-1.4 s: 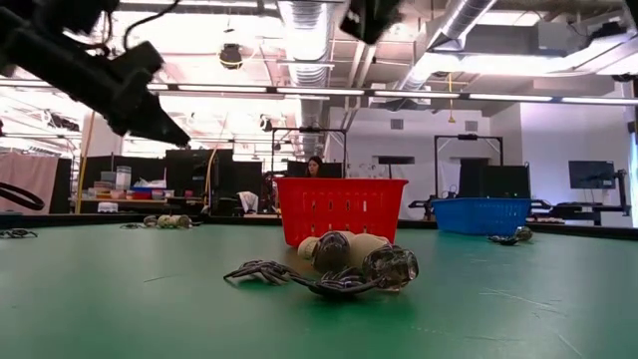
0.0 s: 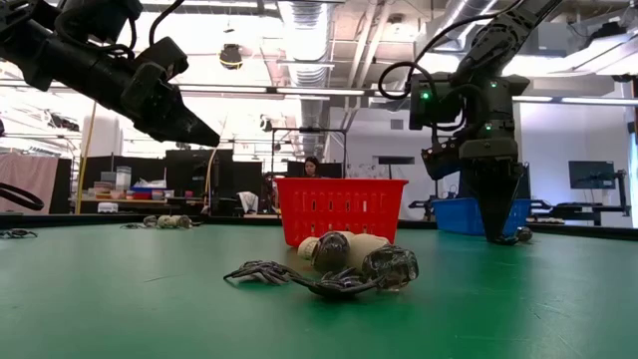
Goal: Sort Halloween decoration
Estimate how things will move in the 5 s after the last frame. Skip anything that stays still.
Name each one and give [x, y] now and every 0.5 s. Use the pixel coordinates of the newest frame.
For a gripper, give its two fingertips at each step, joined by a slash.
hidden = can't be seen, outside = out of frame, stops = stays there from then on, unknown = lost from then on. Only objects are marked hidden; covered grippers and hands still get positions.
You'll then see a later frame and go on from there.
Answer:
dark metal skeleton hand: [496, 238] [487, 239] [478, 239] [471, 239] stops
robot's right gripper: [501, 258]/[502, 259] [477, 226]/[477, 227] [466, 205]/[466, 206] [491, 215]/[492, 220] [510, 240]/[508, 240] [517, 250]/[513, 248] [506, 237]/[503, 237] [466, 192]/[465, 194] [482, 219]/[481, 222] [493, 243]/[485, 239] [502, 249]/[491, 243]

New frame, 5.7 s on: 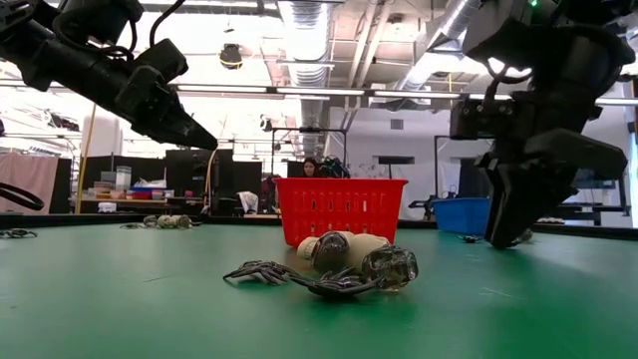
dark metal skeleton hand: hidden [401, 148] [345, 126] hidden hidden hidden hidden hidden hidden hidden hidden
robot's left gripper: [217, 144]/[216, 142] [217, 144]/[216, 142] [217, 144]/[216, 142] [217, 144]/[216, 142] [178, 166]/[176, 160] [51, 165]/[34, 154] [44, 196]/[5, 192] [171, 157]/[160, 162] [172, 193]/[161, 199] [171, 206]/[163, 214] [169, 222]/[160, 230]
robot's right gripper: [499, 245]/[491, 241] [398, 145]/[393, 147] [350, 113]/[345, 117] [333, 92]/[330, 100] [325, 80]/[322, 87] [340, 110]/[334, 111] [345, 123]/[341, 124] [351, 129]/[345, 129] [357, 134]/[350, 134] stops

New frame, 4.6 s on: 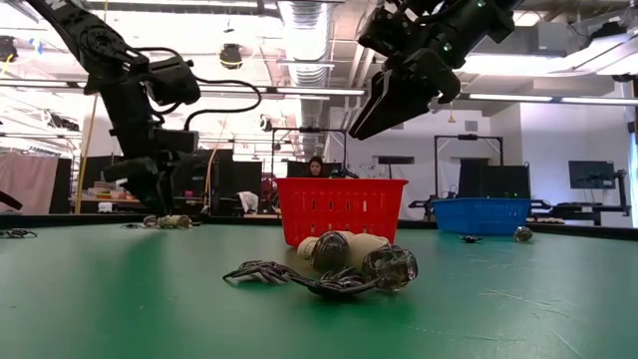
small bottle with beige label: [166, 221] [165, 221] [163, 221] [161, 221] [159, 221] [161, 207] [163, 164] hidden hidden hidden hidden
robot's left gripper: [171, 207]/[163, 214] [170, 222]/[161, 231] [161, 223]/[152, 229] [156, 226]/[149, 229] [157, 225]/[152, 227] [165, 217]/[159, 215] [144, 155]/[133, 136] [78, 161]/[66, 154] [49, 156]/outside [15, 198]/outside outside
robot's right gripper: [357, 135]/[351, 135] [358, 135]/[351, 135] [358, 135]/[351, 135] [358, 135]/[351, 135] [358, 135]/[351, 135] [358, 136]/[352, 136] [358, 135]/[351, 135] [353, 130]/[347, 131] [343, 114]/[339, 117] [355, 103]/[345, 110] [367, 89]/[351, 97]

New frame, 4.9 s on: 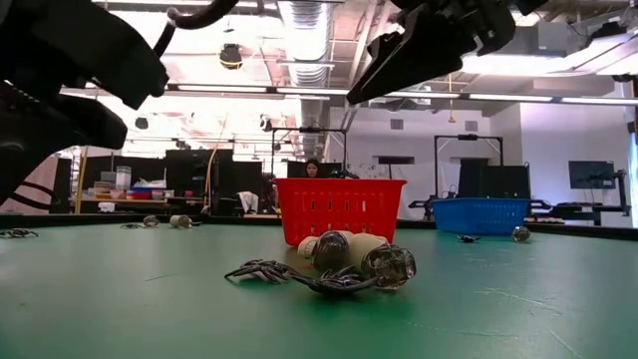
robot's left gripper: outside outside outside outside outside outside outside outside outside [18, 109]/[18, 109] outside

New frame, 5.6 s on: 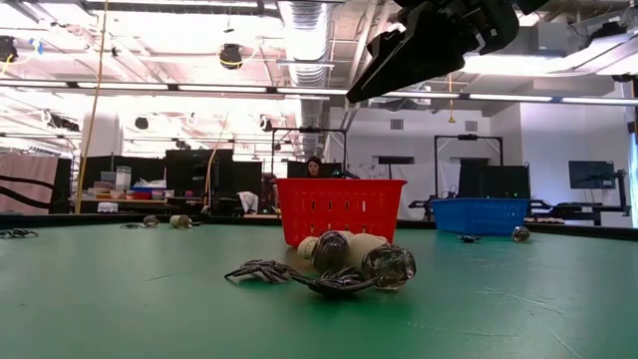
robot's left gripper: outside outside [185, 91]/[183, 91] [224, 42]/[219, 37] [220, 54]/[216, 49] [219, 54]/[215, 49] stops
robot's right gripper: [366, 89]/[350, 96] [366, 89]/[350, 96] [405, 108]/[399, 113] [409, 146]/[414, 150] [353, 189]/[363, 190] [333, 213]/[342, 213] [338, 221]/[346, 220] [348, 212]/[356, 212] [346, 227]/[354, 228] [348, 235]/[357, 235] [347, 234]/[352, 234]

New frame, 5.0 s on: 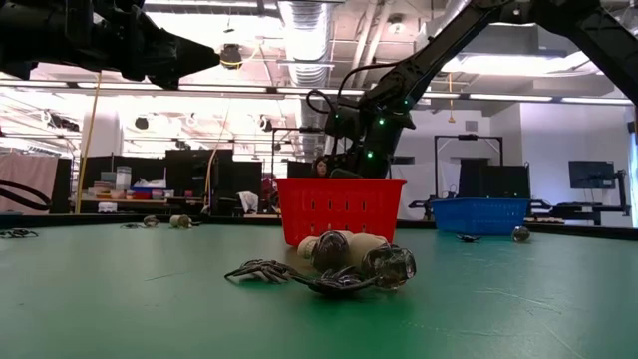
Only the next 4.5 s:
robot's left gripper: [219, 58]/[215, 54] [219, 58]/[215, 54] [219, 58]/[215, 54] [219, 61]/[215, 57] [219, 63]/[215, 59] [218, 70]/[214, 67] stops
robot's right gripper: [347, 234]/[352, 234] [357, 220]/[358, 220] [340, 157]/[340, 158] [326, 160]/[326, 162] [359, 165]/[357, 171] [469, 152]/[464, 160] [531, 215]/[537, 217] outside outside outside

